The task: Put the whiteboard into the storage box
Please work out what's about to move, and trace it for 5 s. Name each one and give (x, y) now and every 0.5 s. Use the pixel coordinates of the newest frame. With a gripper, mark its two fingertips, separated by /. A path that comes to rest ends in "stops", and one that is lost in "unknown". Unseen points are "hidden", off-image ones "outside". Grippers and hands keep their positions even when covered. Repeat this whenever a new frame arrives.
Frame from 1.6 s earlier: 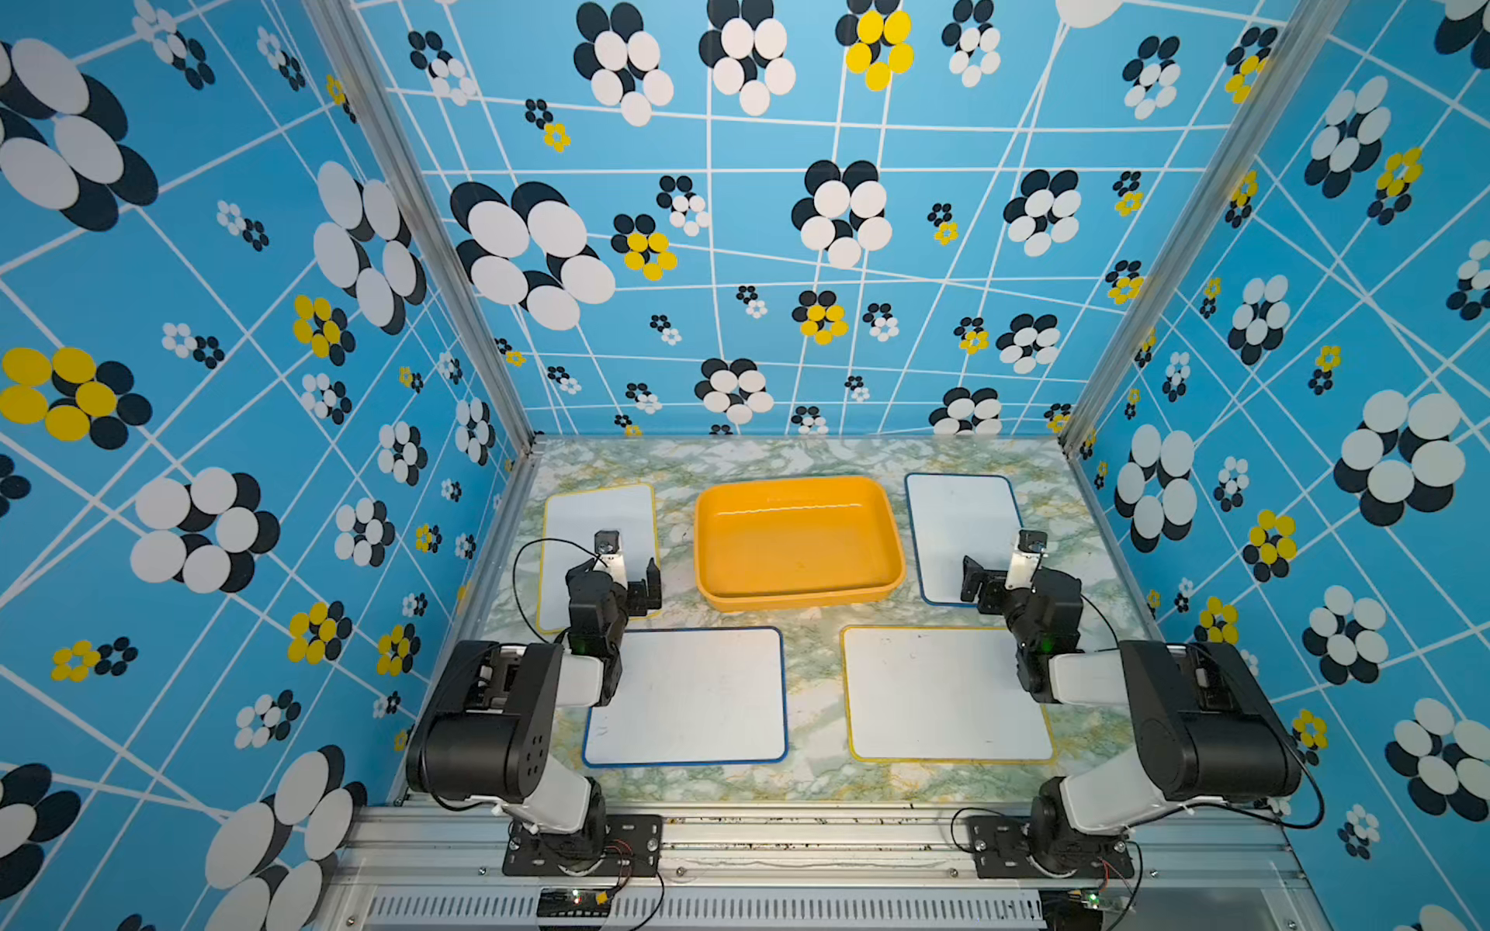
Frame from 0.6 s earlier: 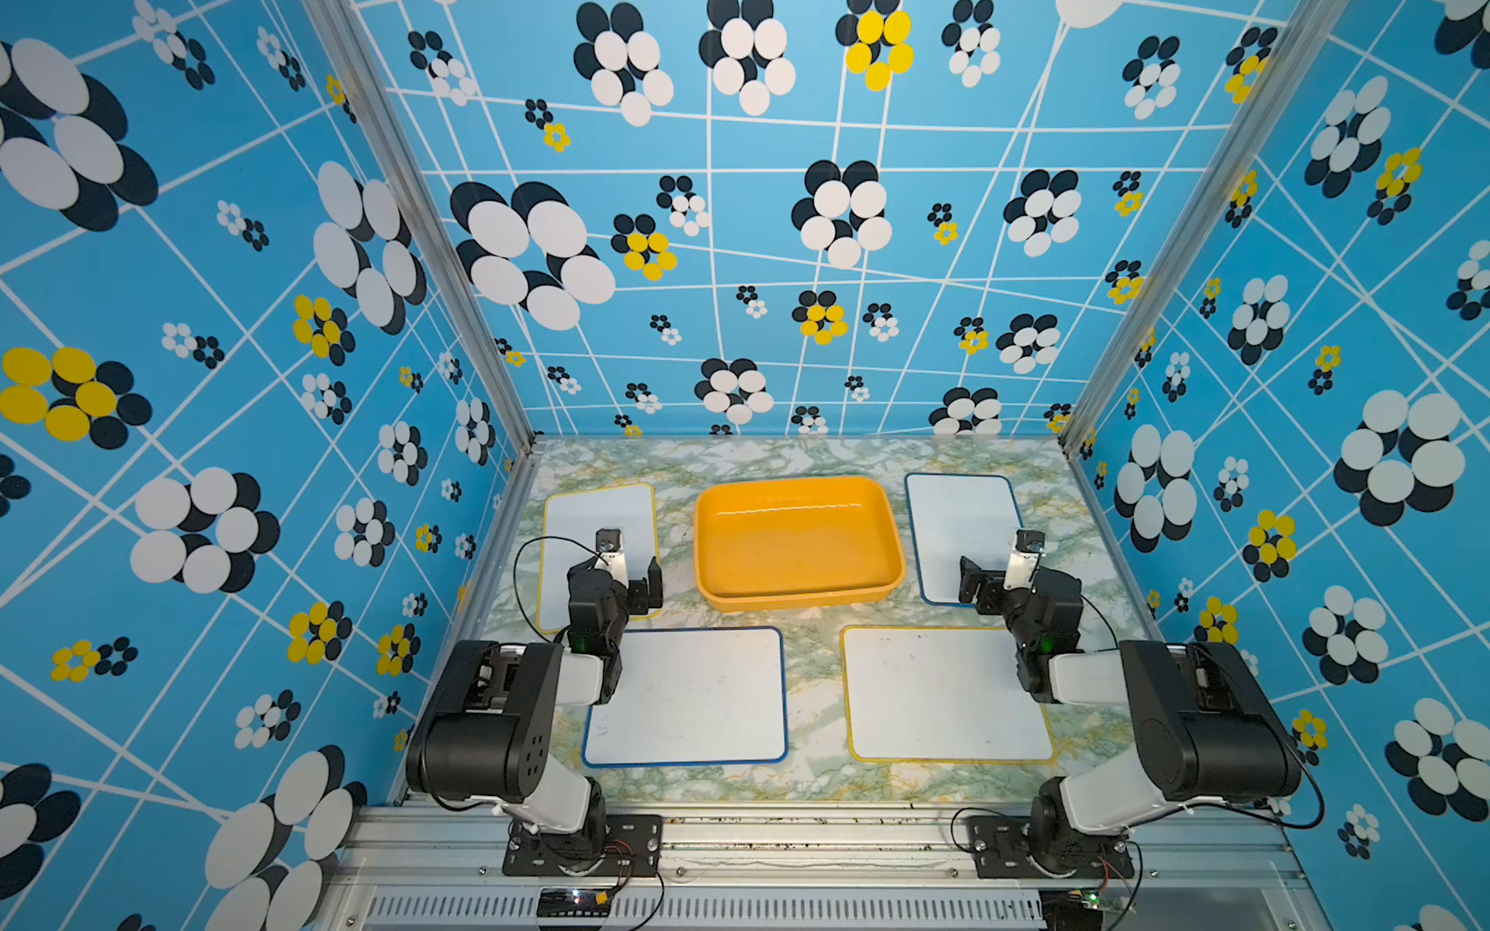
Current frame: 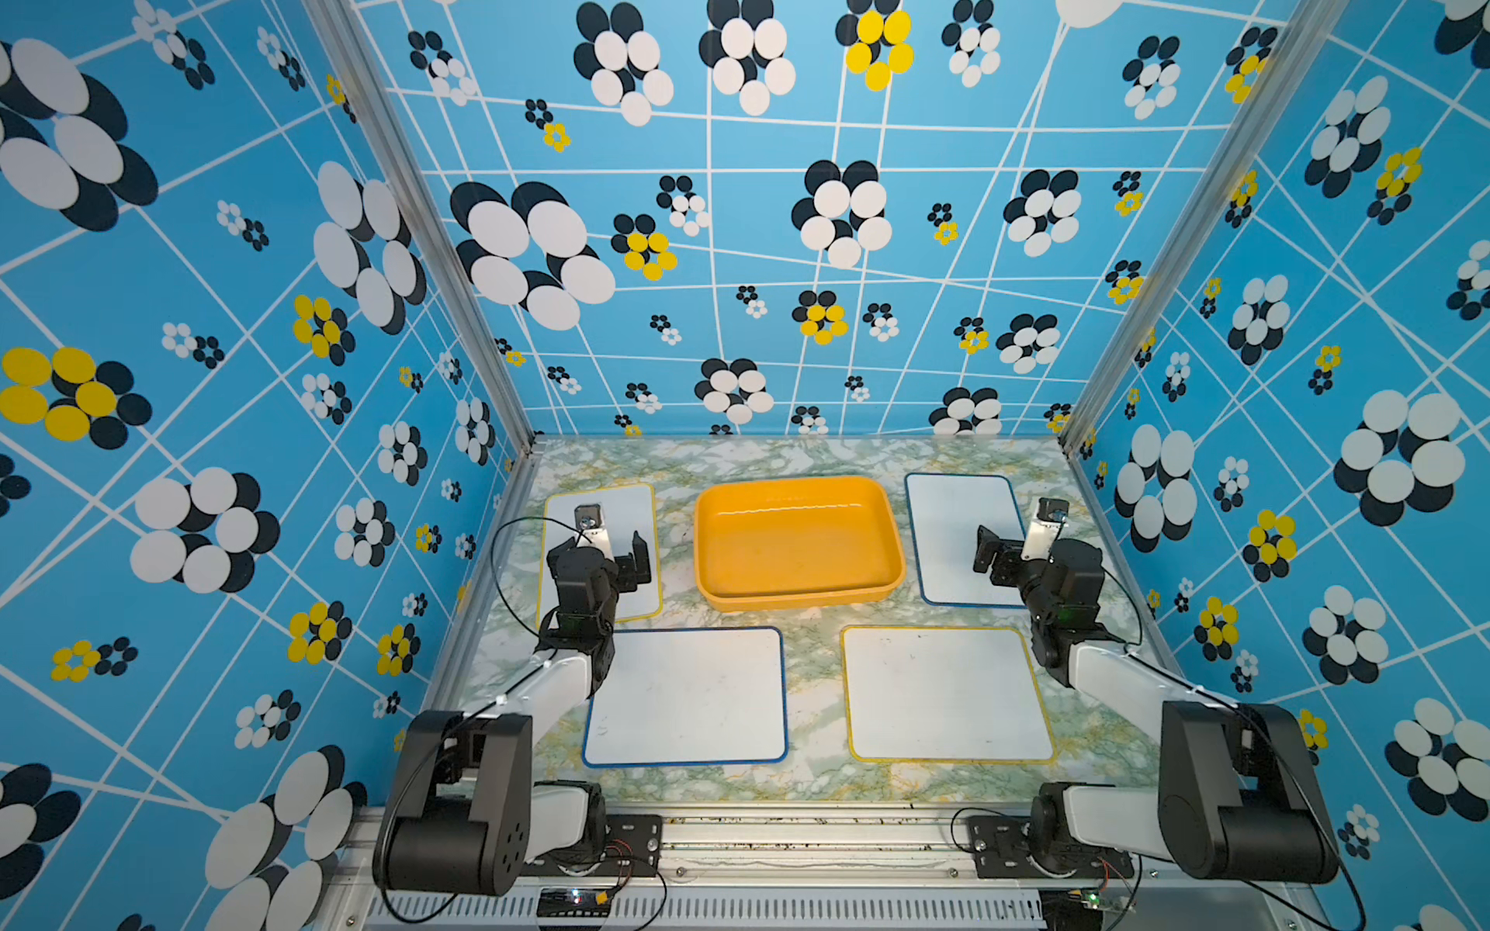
robot's left gripper: (577, 541)/(636, 537) (564, 547)/(626, 530) (555, 627)/(618, 597) (550, 680)/(615, 648) (546, 705)/(613, 673) (547, 715)/(613, 683) (555, 719)/(620, 684) (553, 729)/(619, 696) (564, 724)/(622, 684) (576, 697)/(631, 660) (588, 699)/(642, 666)
robot's right gripper: (981, 528)/(1038, 534) (970, 517)/(1017, 532) (921, 554)/(964, 573) (845, 607)/(891, 619) (806, 624)/(853, 634) (782, 637)/(829, 647) (770, 647)/(818, 656) (767, 654)/(815, 663) (765, 667)/(813, 674) stops

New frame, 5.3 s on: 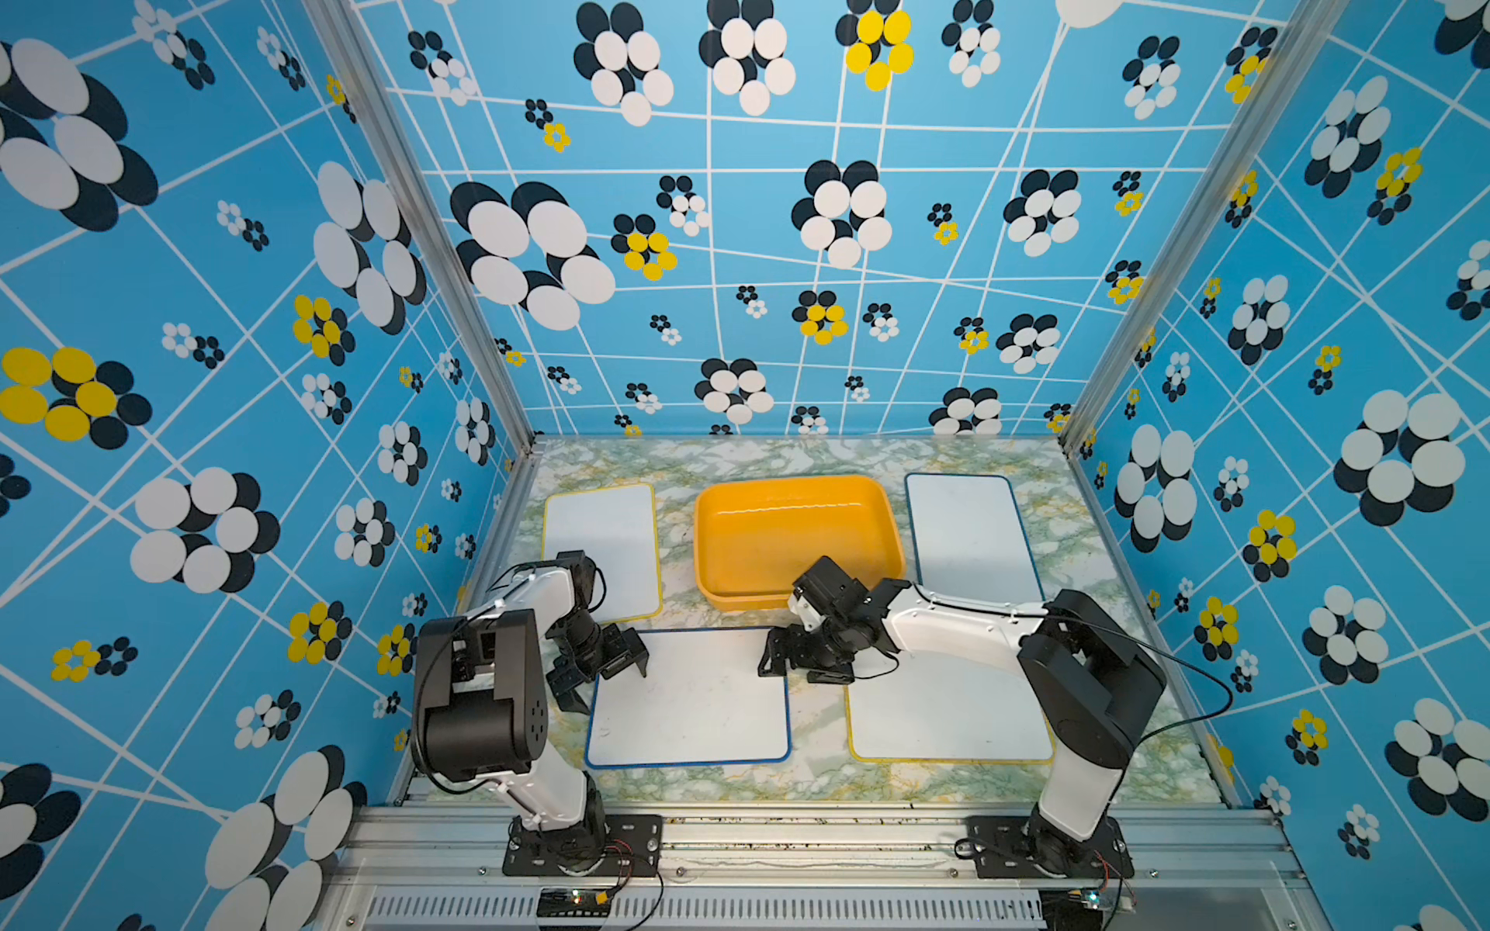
blue-framed whiteboard: (689, 696) (705, 696) (717, 698) (729, 701) (736, 698) (736, 698) (736, 700) (736, 702) (740, 698) (745, 691) (757, 687)
robot's left gripper: (591, 711)/(644, 676) (608, 722)/(661, 687) (621, 725)/(675, 691) (631, 724)/(684, 690) (638, 698)/(691, 667) (628, 701)/(682, 672) (640, 718)/(693, 686) (641, 724)/(692, 687) (642, 722)/(692, 684) (652, 701)/(702, 668) (663, 689)/(712, 660)
robot's right gripper: (760, 672)/(808, 679) (758, 672)/(805, 680) (769, 679)/(816, 684) (781, 688)/(829, 692) (792, 694)/(842, 698) (794, 694)/(841, 699) (789, 696)/(835, 702) (789, 695)/(834, 703) (790, 695)/(834, 704) (800, 695)/(844, 703) (810, 695)/(855, 704)

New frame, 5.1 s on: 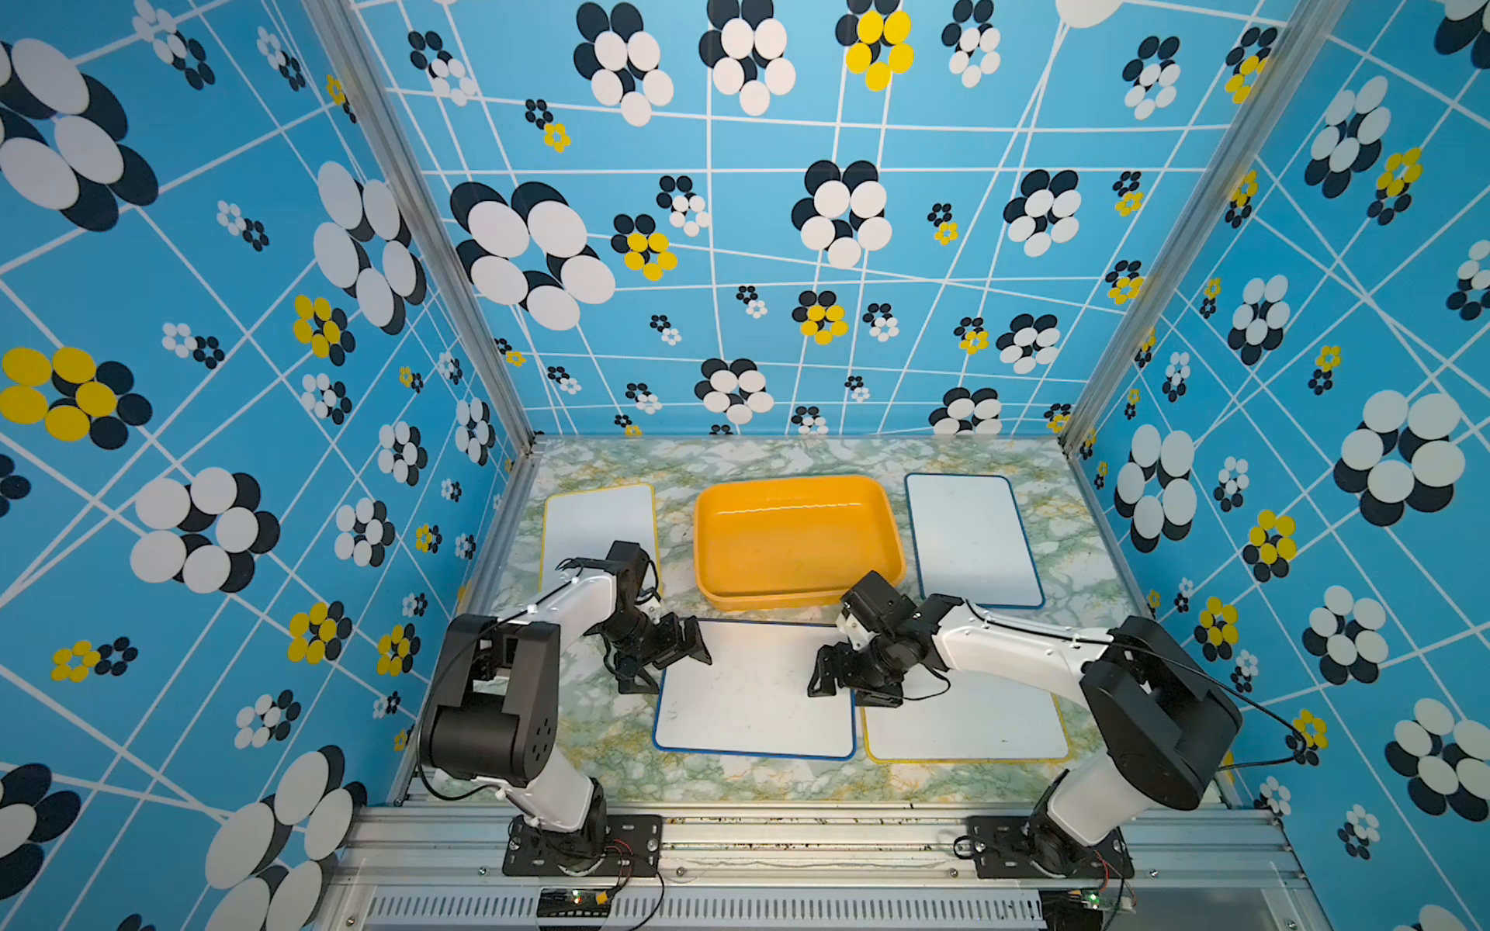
robot's left gripper: (662, 690)/(711, 662) (641, 697)/(696, 674) (635, 716)/(691, 691) (648, 732)/(705, 707) (656, 745)/(710, 710) (662, 702)/(710, 668) (660, 693)/(712, 669) (652, 708)/(709, 691) (660, 710)/(717, 694) (663, 709)/(716, 682) (669, 698)/(717, 667)

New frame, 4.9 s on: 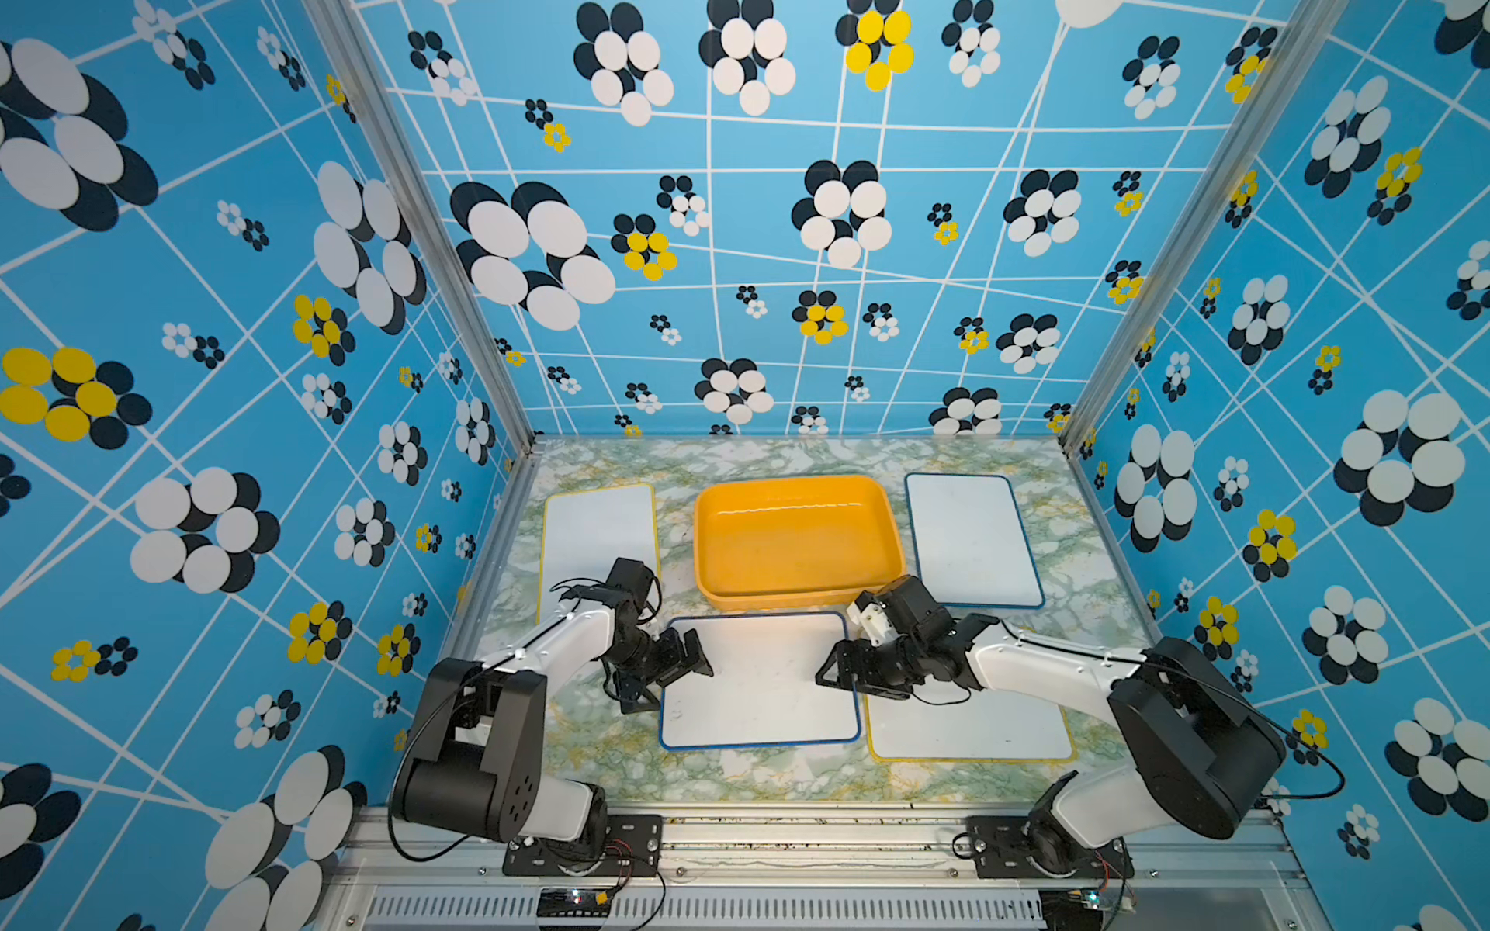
robot's left gripper: (667, 705)/(716, 673) (671, 689)/(720, 664) (677, 688)/(726, 667) (663, 687)/(715, 665) (657, 705)/(713, 689) (669, 730)/(726, 709) (686, 732)/(731, 690) (686, 677)/(728, 646) (649, 688)/(705, 671) (641, 691)/(698, 679) (674, 680)/(730, 674)

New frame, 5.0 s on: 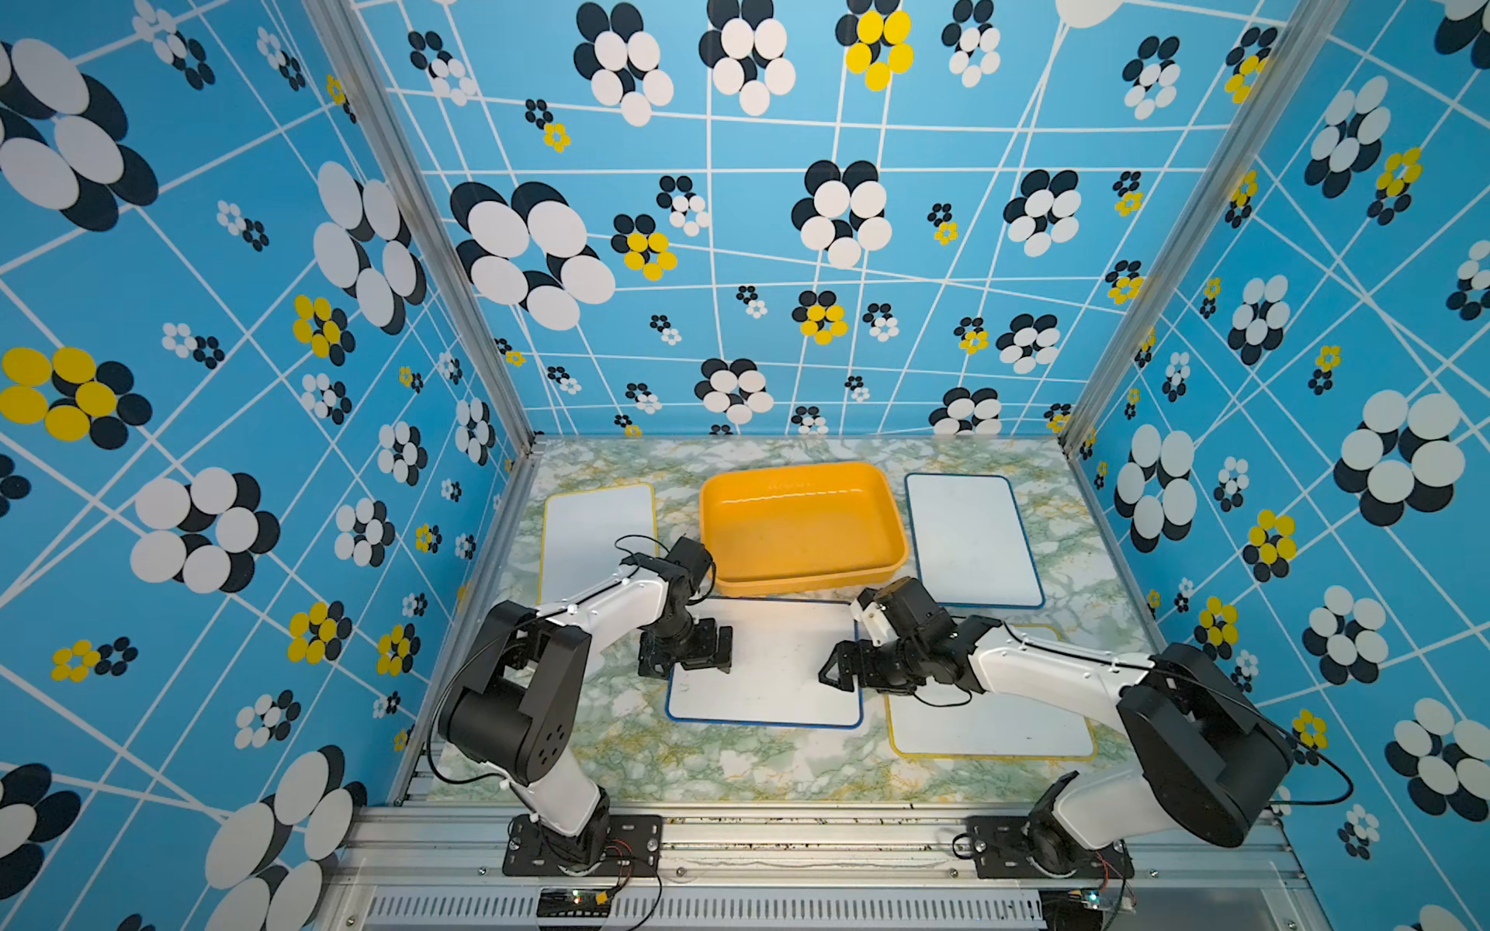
blue-framed whiteboard: (766, 661) (768, 659) (784, 644) (782, 649) (796, 635) (801, 659) (794, 672) (786, 673) (777, 667) stops
yellow-framed whiteboard: (983, 687) (983, 687) (983, 687) (983, 687) (992, 687) (1003, 687) (1015, 687) stops
robot's left gripper: (674, 680)/(730, 674) (679, 678)/(730, 658) (698, 638)/(739, 615) (694, 664)/(740, 645) (708, 636)/(747, 611) (714, 694)/(758, 670) (725, 744)/(770, 705) (693, 704)/(746, 683) (679, 677)/(736, 673) (673, 683)/(732, 681) (675, 689)/(734, 687)
robot's right gripper: (822, 681)/(864, 685) (824, 679)/(864, 685) (833, 669)/(875, 675) (834, 669)/(875, 675) (841, 663)/(884, 669) (846, 656)/(890, 660) (846, 650)/(888, 653) (838, 673)/(880, 675) (831, 683)/(872, 686) stops

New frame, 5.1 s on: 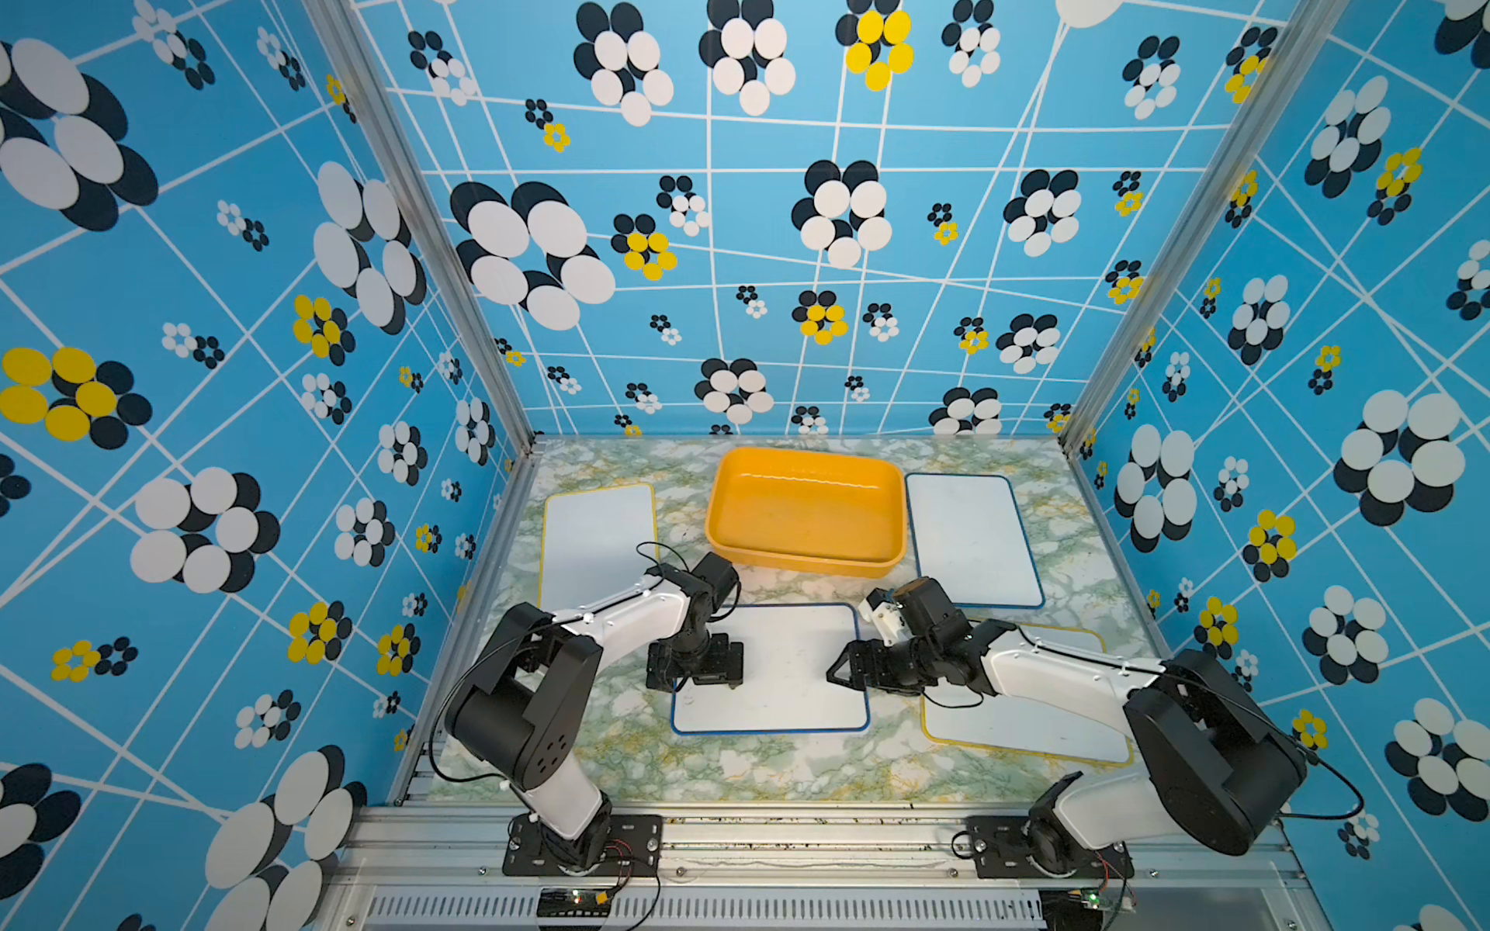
blue-framed whiteboard: (768, 666) (771, 666) (793, 654) (815, 642) (821, 646) stops
robot's left gripper: (676, 691)/(735, 688) (680, 690)/(733, 670) (711, 655)/(749, 624) (733, 681)/(764, 643) (741, 685)/(769, 646) (741, 696)/(768, 660) (746, 694)/(762, 675) (758, 669)/(770, 658) (757, 685)/(771, 676) (795, 593)/(809, 586) (751, 653)/(785, 643)
robot's right gripper: (830, 680)/(867, 685) (830, 678)/(866, 685) (847, 644)/(887, 649) (860, 636)/(901, 641) (868, 636)/(910, 644) (866, 634)/(906, 643) (866, 632)/(905, 642) (865, 626)/(904, 638) (865, 615)/(901, 629) (813, 690)/(836, 703) (843, 642)/(882, 649)

